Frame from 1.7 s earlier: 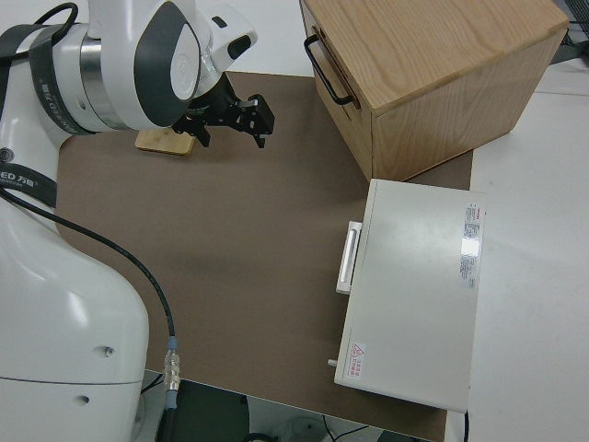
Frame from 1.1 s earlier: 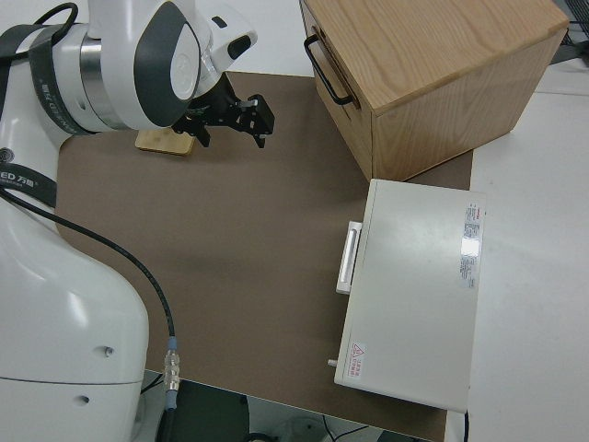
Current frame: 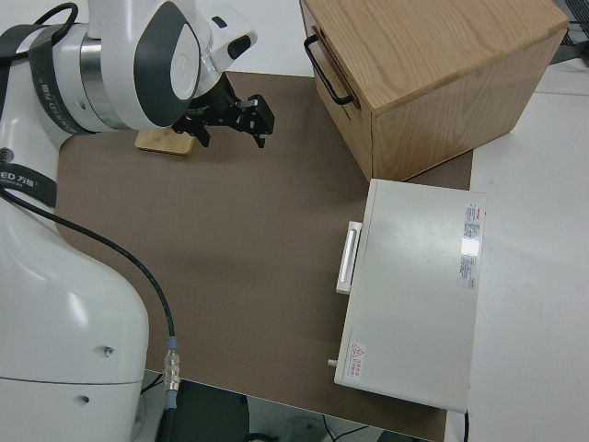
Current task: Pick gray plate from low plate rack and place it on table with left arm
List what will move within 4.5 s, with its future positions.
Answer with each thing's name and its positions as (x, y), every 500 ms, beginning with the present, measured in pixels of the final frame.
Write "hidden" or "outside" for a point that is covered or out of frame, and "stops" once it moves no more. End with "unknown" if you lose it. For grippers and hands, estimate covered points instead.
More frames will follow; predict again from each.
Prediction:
gray plate: hidden hidden hidden (22, 236) (25, 237) (31, 239) (37, 241) (42, 242) stops

